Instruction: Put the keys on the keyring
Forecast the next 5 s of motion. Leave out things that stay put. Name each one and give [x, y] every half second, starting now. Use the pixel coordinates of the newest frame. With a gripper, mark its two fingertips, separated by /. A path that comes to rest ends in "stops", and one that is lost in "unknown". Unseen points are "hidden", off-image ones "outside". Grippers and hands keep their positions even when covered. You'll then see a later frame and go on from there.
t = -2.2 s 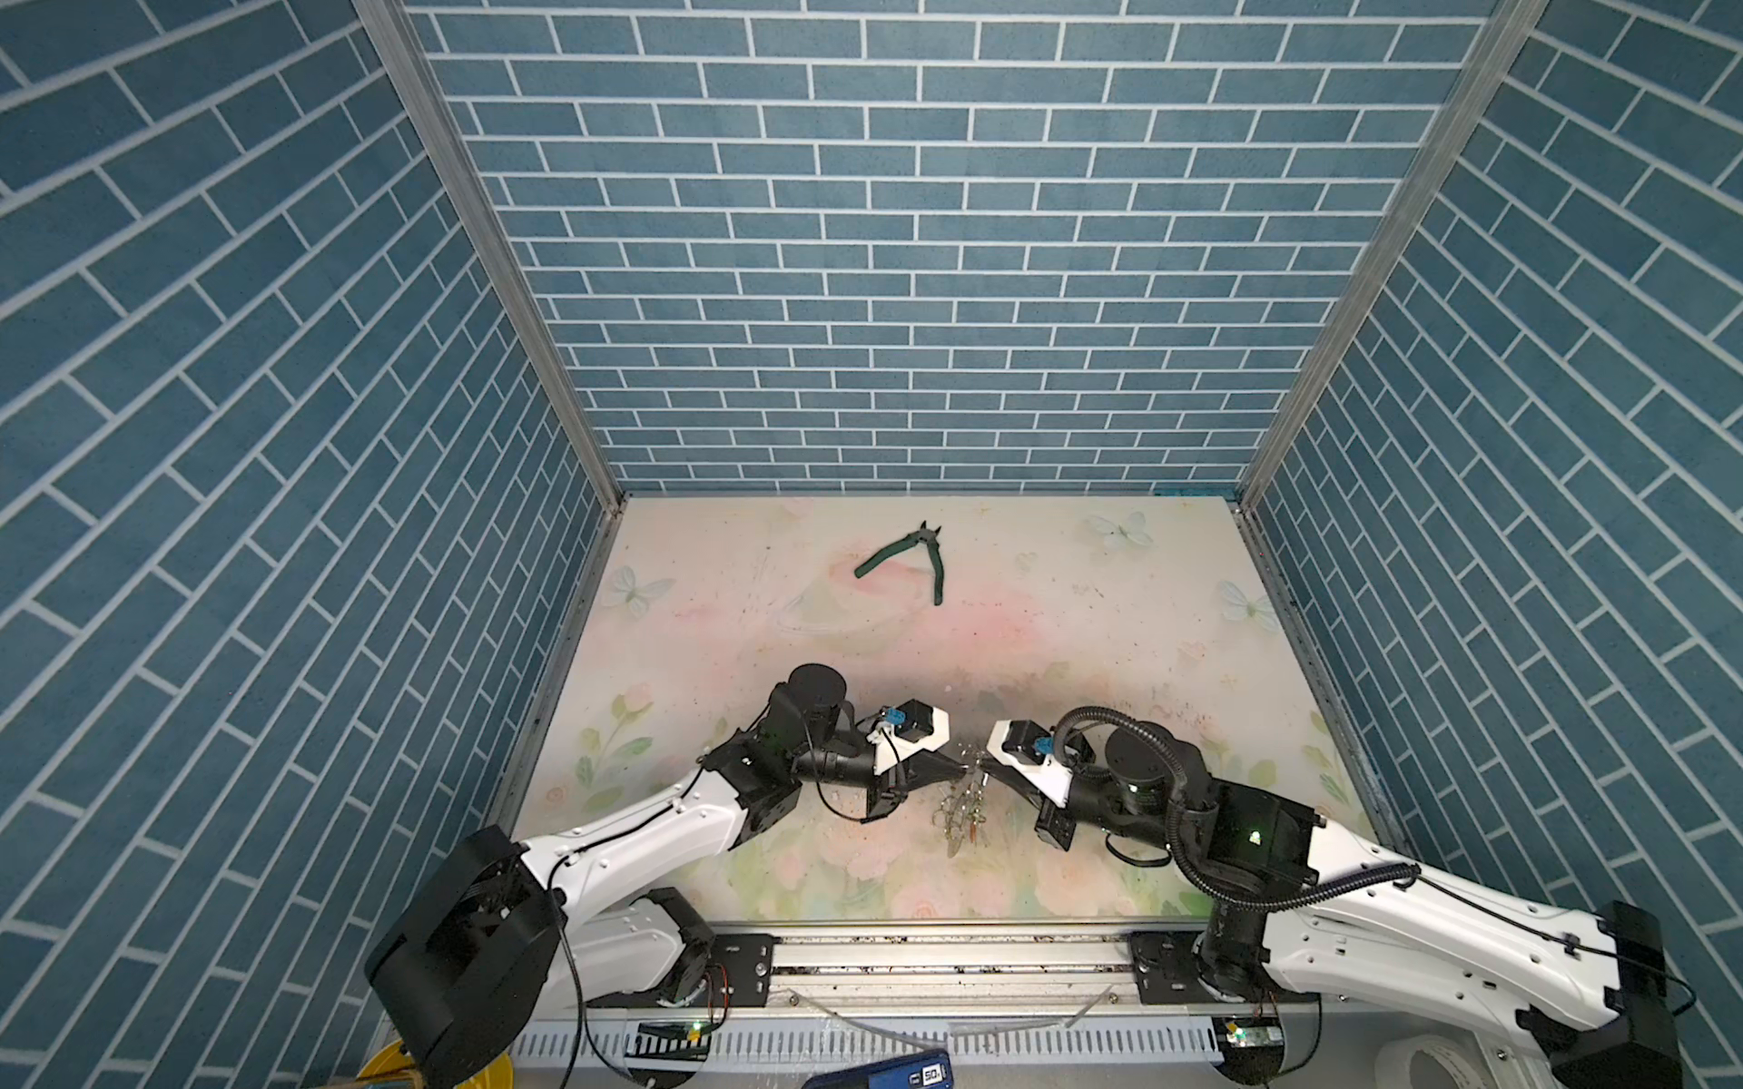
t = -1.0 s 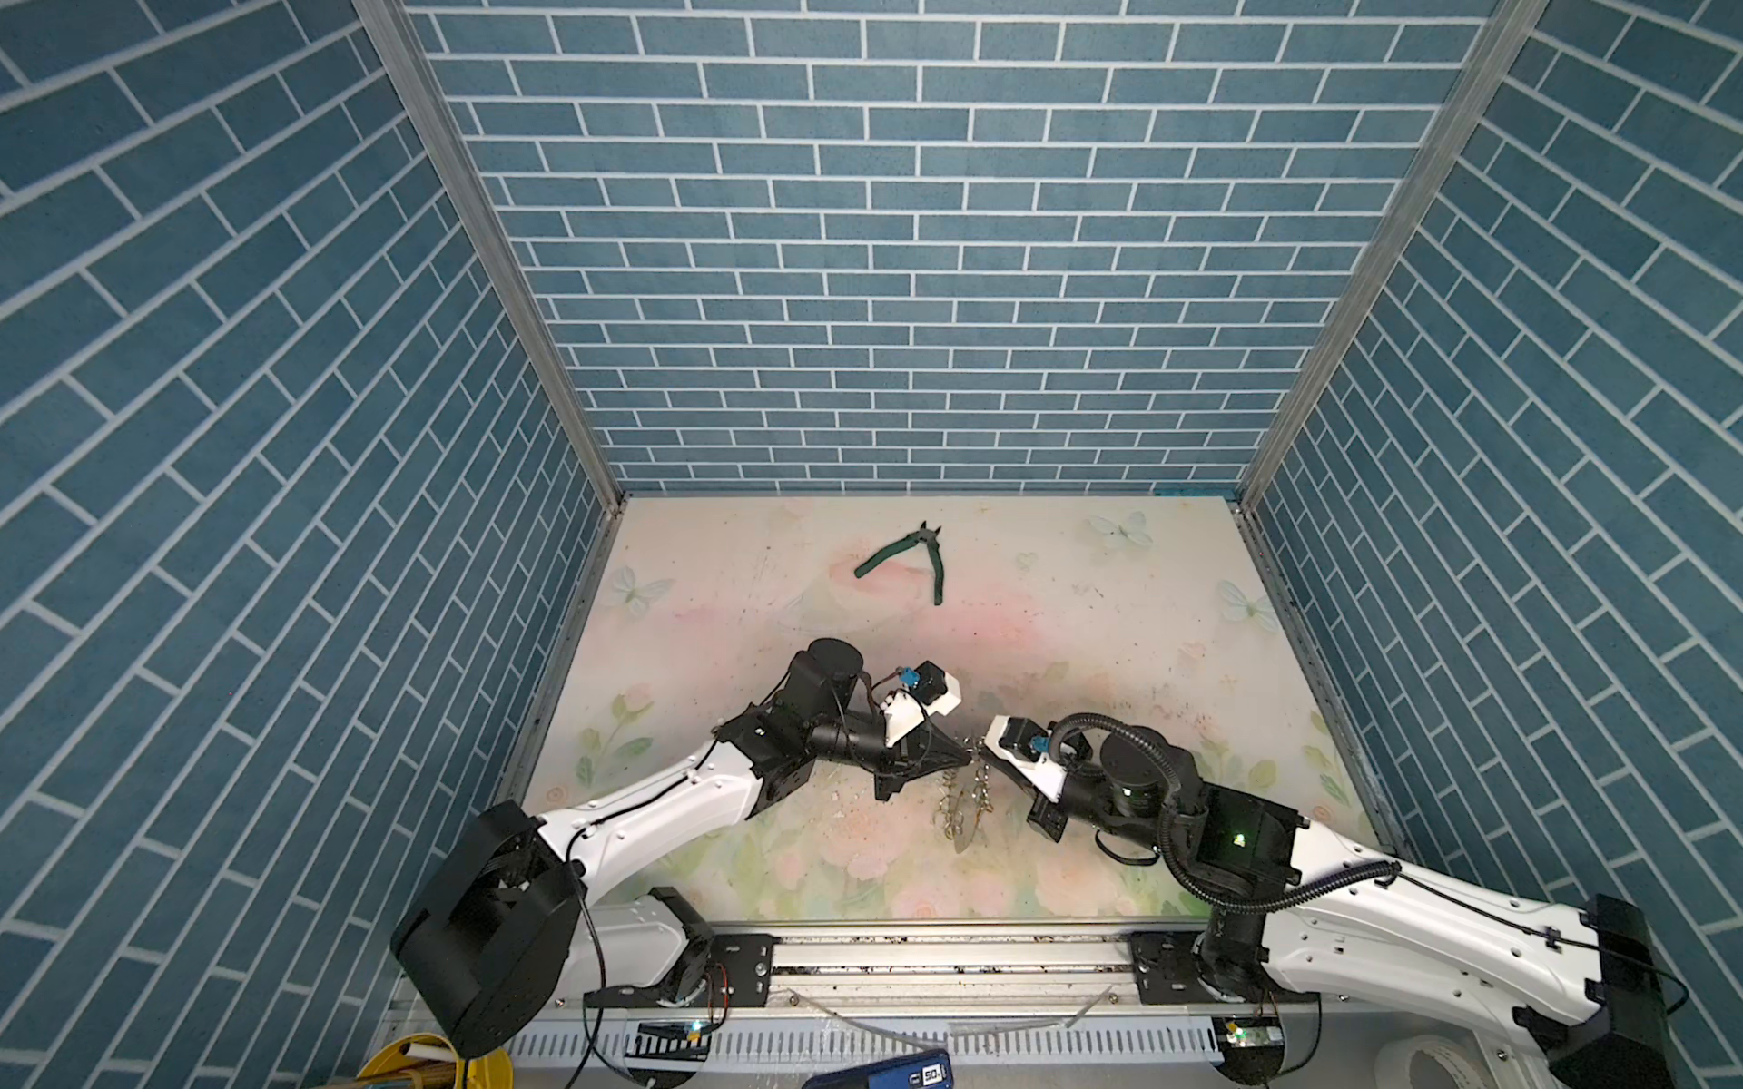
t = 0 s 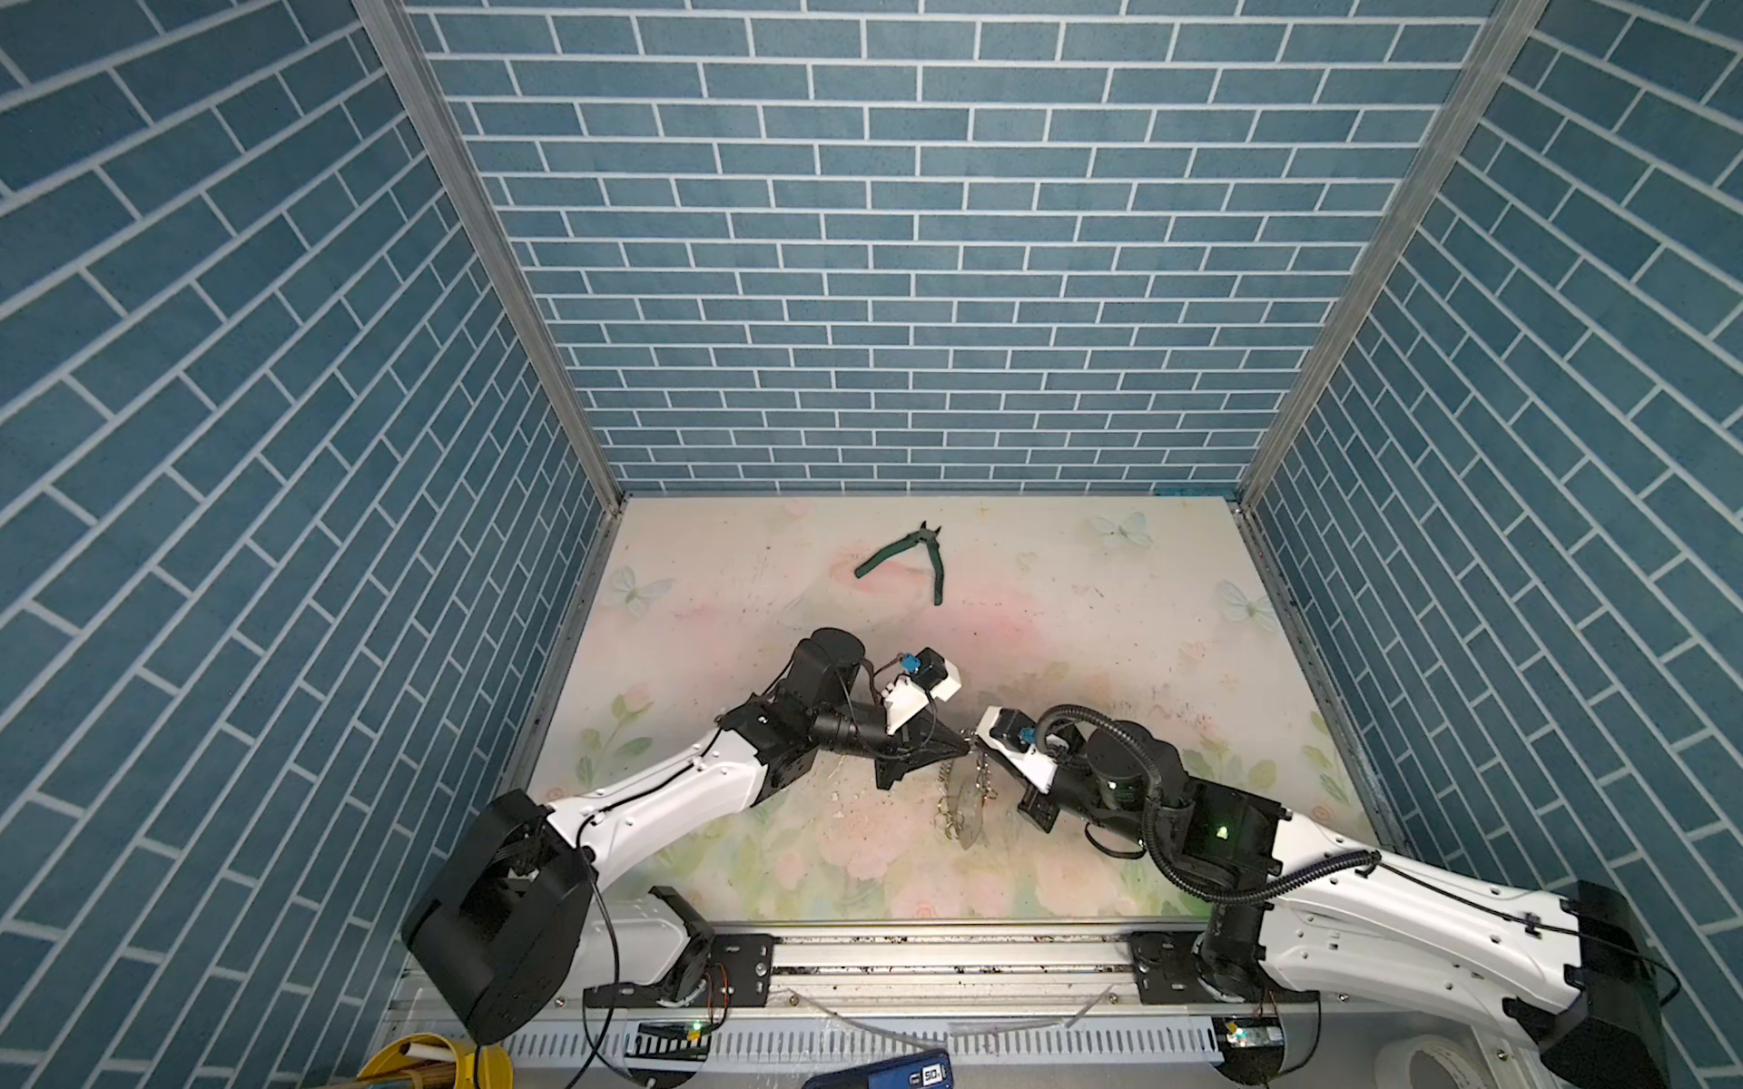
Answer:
metal ring plate with keyrings: [961, 792] [946, 816] [920, 800] [916, 768] [911, 741] stops
robot's left gripper: [966, 746]/[966, 748] [961, 741]/[961, 742] [966, 748]/[966, 749] [954, 742]/[954, 744] [929, 734]/[929, 735] stops
robot's right gripper: [977, 747]/[977, 747] [970, 741]/[970, 741] [967, 773]/[967, 773] [1004, 735]/[1004, 735] [1001, 764]/[1001, 764] [1010, 745]/[1010, 745] [1008, 738]/[1009, 738] [1002, 739]/[1013, 735] [1011, 739]/[1026, 736] stops

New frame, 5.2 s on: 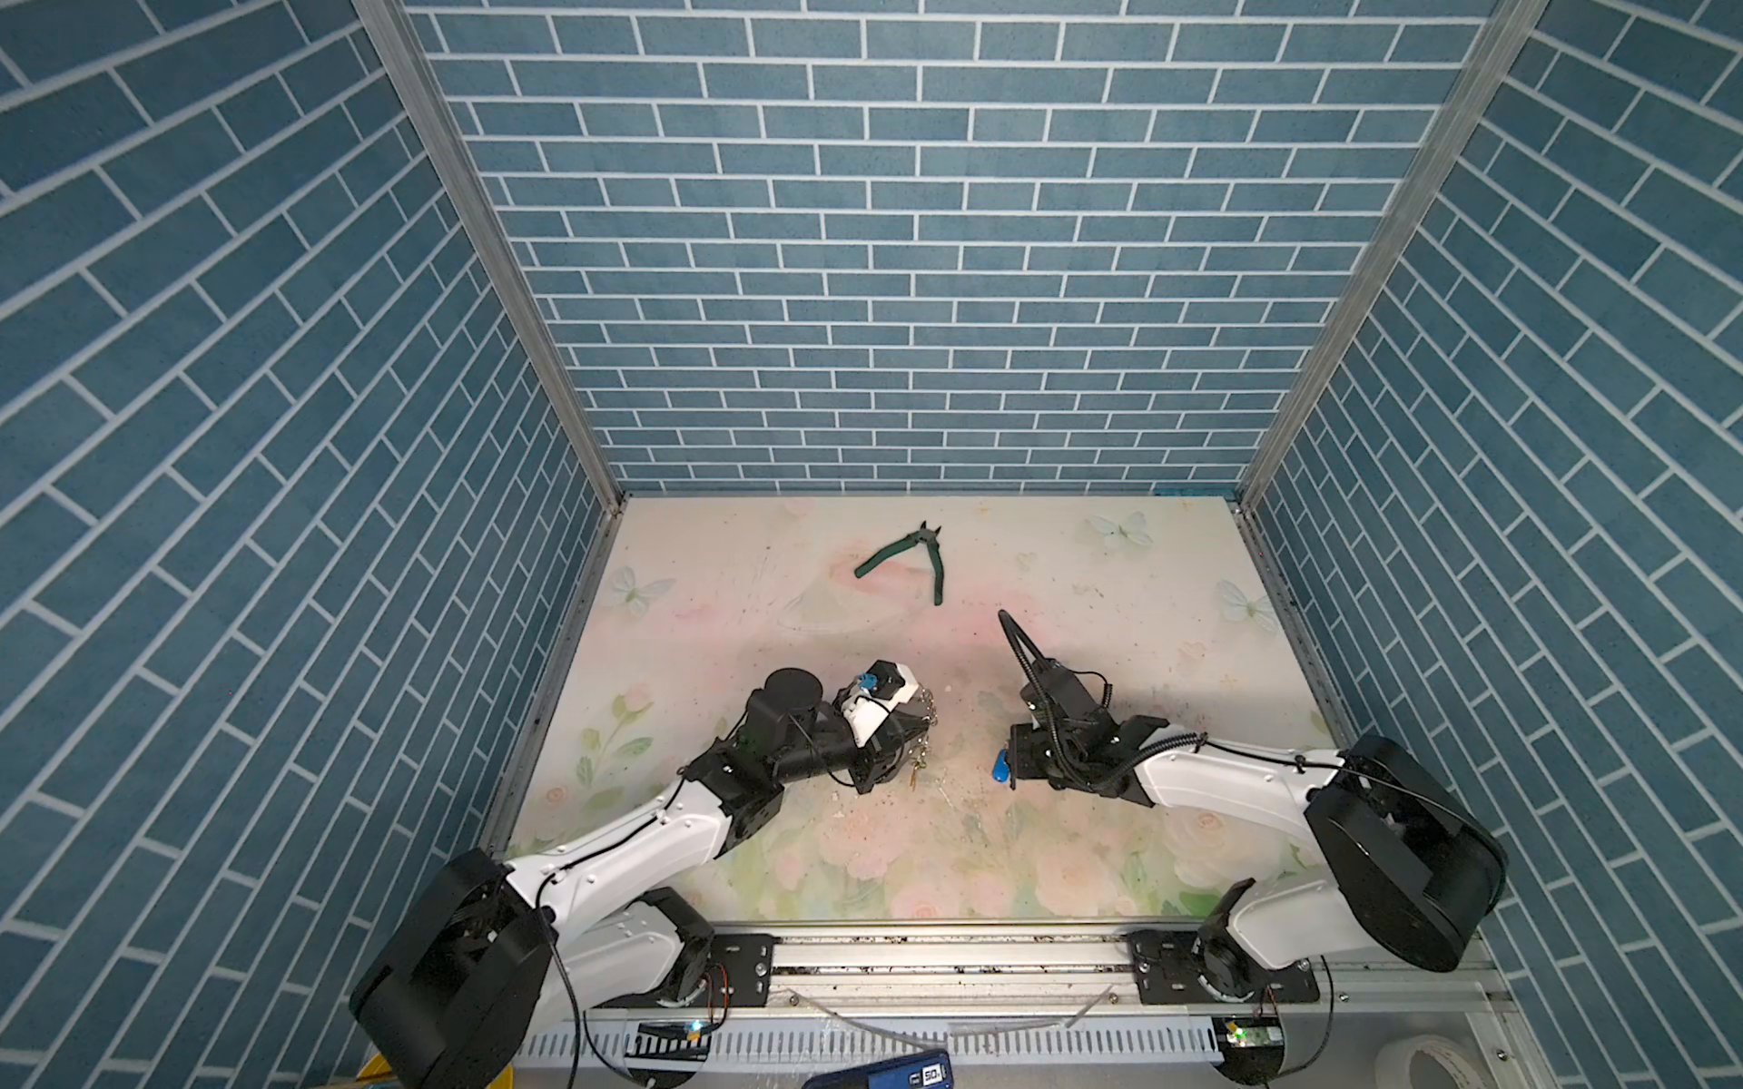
metal ring plate with keyrings: [904, 732] [906, 735] [908, 738] [910, 741] [914, 754] [919, 768] [923, 781] [921, 779] [920, 779] [903, 784] [905, 804]
blue-headed key: [1002, 770] [992, 770] [982, 770] [972, 770] [971, 768] [971, 765] [970, 762] [964, 765] [967, 765] [962, 793] [955, 811]
red-headed key: [915, 773] [917, 779] [919, 784] [920, 790] [926, 798] [931, 806] [937, 814] [934, 809] [934, 806] [914, 824] [911, 849]
robot's left gripper: [925, 723]/[926, 724] [926, 724]/[926, 725] [926, 726]/[926, 727] [933, 737]/[933, 738] [944, 748]/[945, 750] [956, 761]/[956, 762] [953, 757]/[953, 758] [951, 755]/[951, 756] [949, 752]/[949, 753] [929, 776]/[929, 778] [936, 796]/[936, 798]
robot's right gripper: [1012, 748]/[1020, 748] [1012, 749]/[1015, 749] [1018, 747]/[1018, 747] [991, 753]/[991, 753] [982, 741]/[982, 741] [974, 756]/[974, 756] [976, 758]/[976, 757] [973, 760]/[973, 760] [977, 753]/[977, 753] [970, 786]/[970, 786] [960, 805]/[960, 805]

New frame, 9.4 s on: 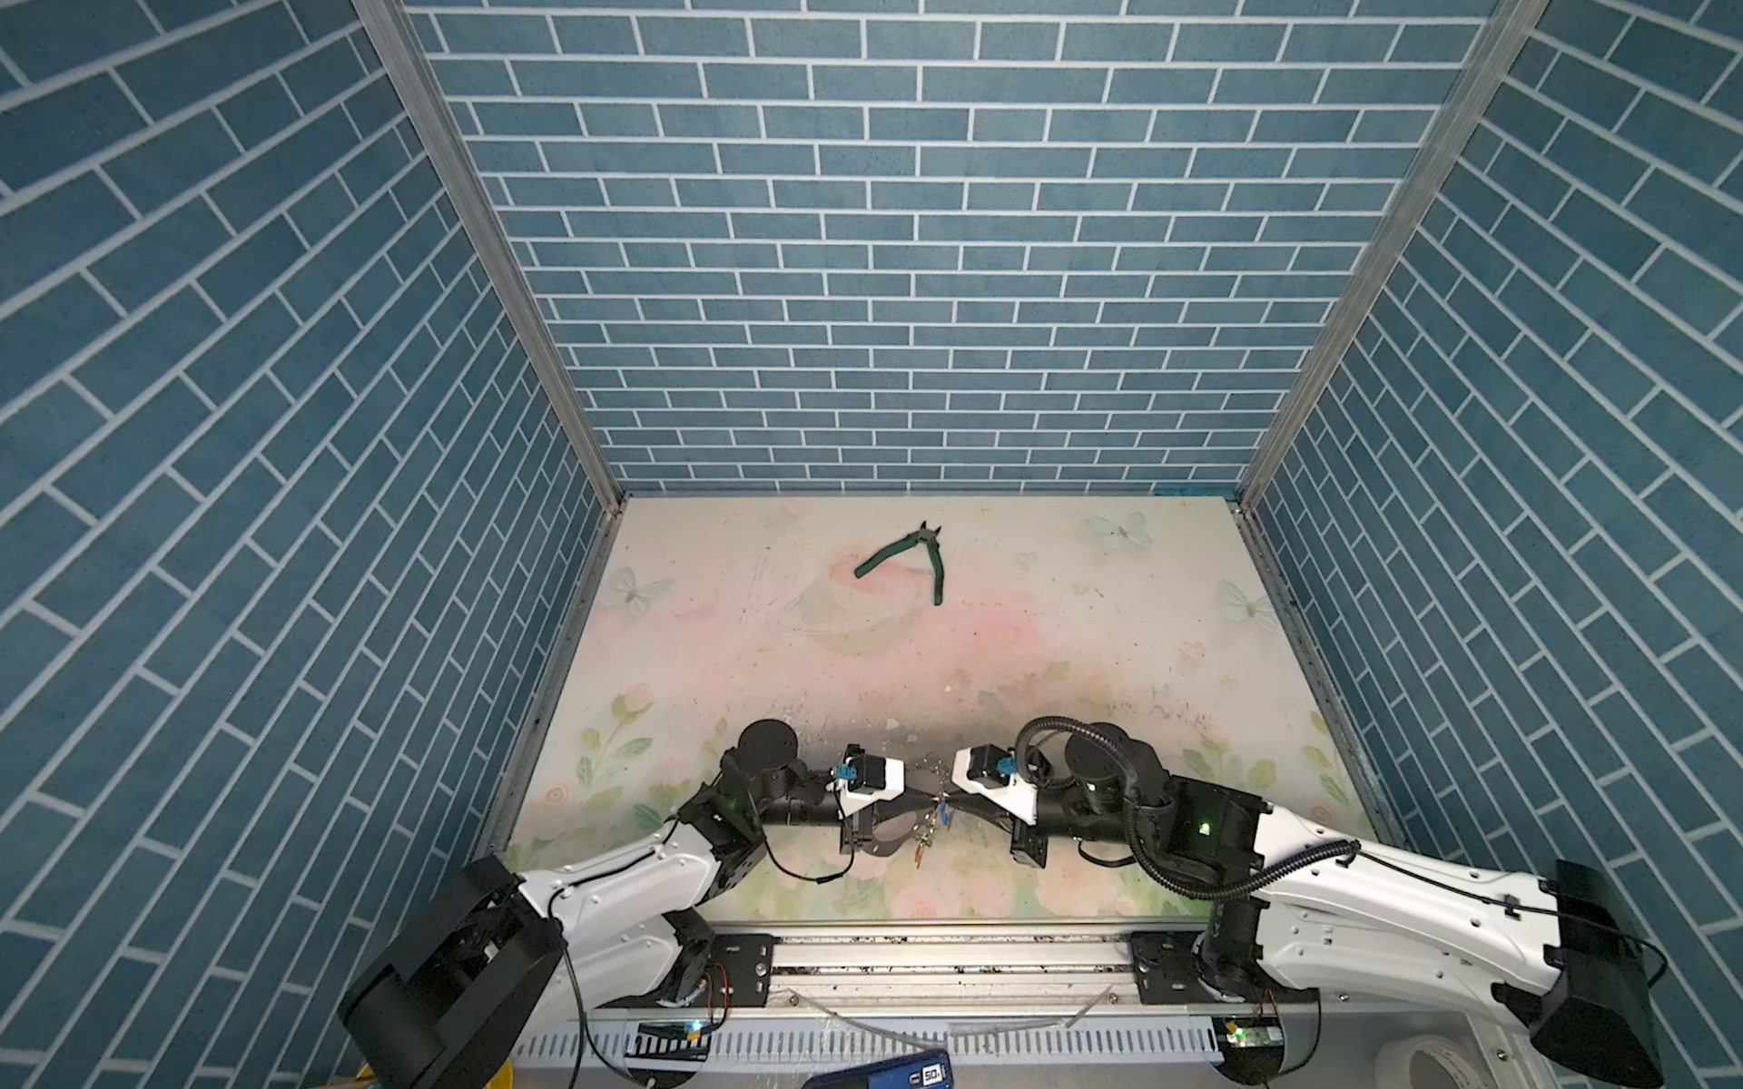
metal ring plate with keyrings: [901, 811] [915, 826] [929, 841] [939, 832] [946, 811] stops
blue-headed key: [945, 811] [948, 810] [952, 809] [958, 797] [962, 782] [965, 774] [967, 768] [967, 765] [967, 765] [967, 765] hidden
red-headed key: [918, 849] [929, 852] [941, 854] [953, 839] [958, 822] [958, 811] [962, 799] stops
robot's left gripper: [936, 799]/[936, 801] [934, 802]/[934, 803] [936, 797]/[936, 799] [939, 781]/[939, 782] [950, 764]/[950, 765] [956, 748]/[956, 750] [956, 748]/[956, 750] [953, 741]/[953, 742] stops
robot's right gripper: [948, 804]/[948, 804] [946, 804]/[946, 804] [952, 808]/[952, 808] [971, 791]/[971, 791] [972, 775]/[972, 775] [978, 757]/[978, 757] [979, 746]/[979, 746] stops

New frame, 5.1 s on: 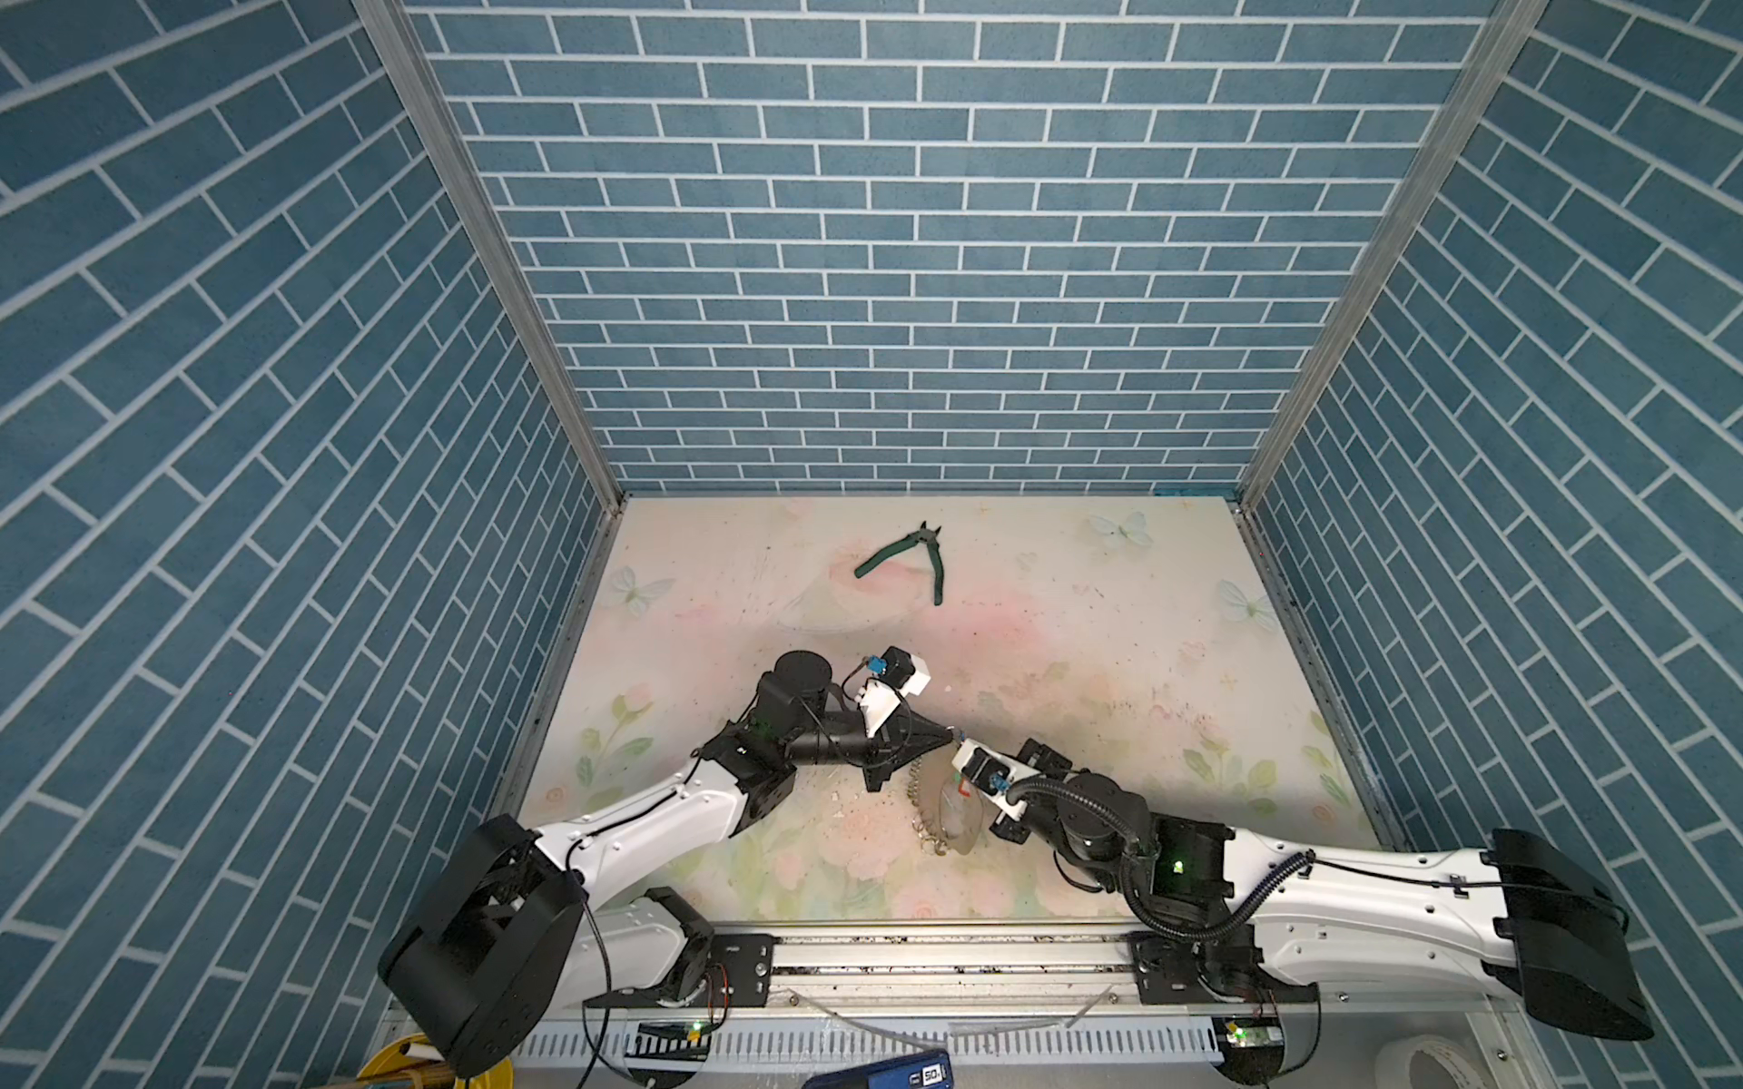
metal ring plate with keyrings: [945, 798] [945, 795] [945, 792] [945, 792] [934, 808] [930, 818] [929, 826] [931, 833] [932, 820] [933, 810] [937, 798]
robot's left gripper: [950, 735]/[950, 736] [949, 731]/[949, 732] [950, 730]/[951, 731] [950, 729]/[951, 730] [935, 748]/[935, 749] [939, 753]/[939, 755] [936, 763]/[936, 765] [942, 774]/[942, 775] [957, 735]/[957, 736] stops

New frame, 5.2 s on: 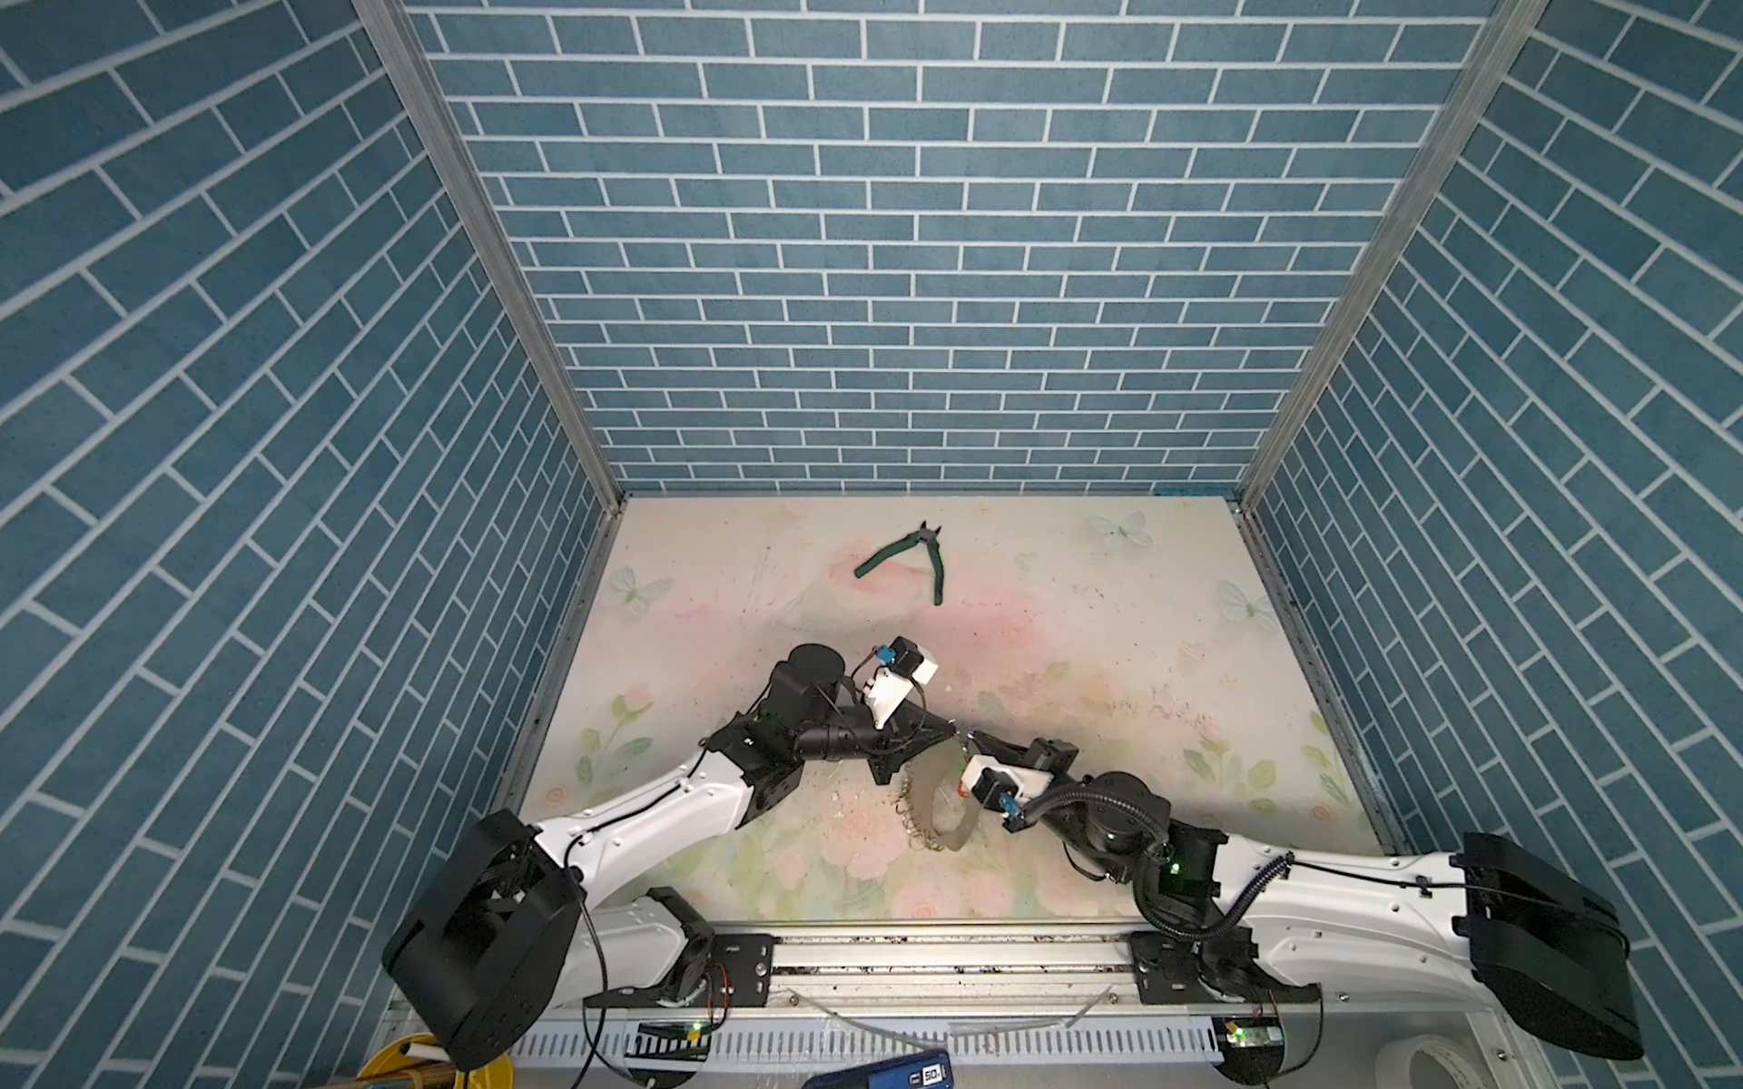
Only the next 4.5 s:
metal ring plate with keyrings: [940, 792] [940, 790] [940, 790] [935, 796] [931, 803] [929, 814] [929, 820] [927, 826] stops
robot's left gripper: [953, 729]/[953, 730] [952, 727]/[953, 728] [953, 728]/[953, 729] [952, 728]/[952, 729] [949, 733]/[949, 734] [944, 748]/[945, 750] [953, 759]/[953, 760] stops
robot's right gripper: [976, 735]/[976, 735] [978, 730]/[978, 730] [977, 731]/[977, 731] [975, 736]/[975, 736] [980, 731]/[981, 730] [985, 752]/[985, 751] [978, 766]/[978, 766] [977, 756]/[977, 755] [980, 769]/[980, 769] [977, 775]/[977, 775]

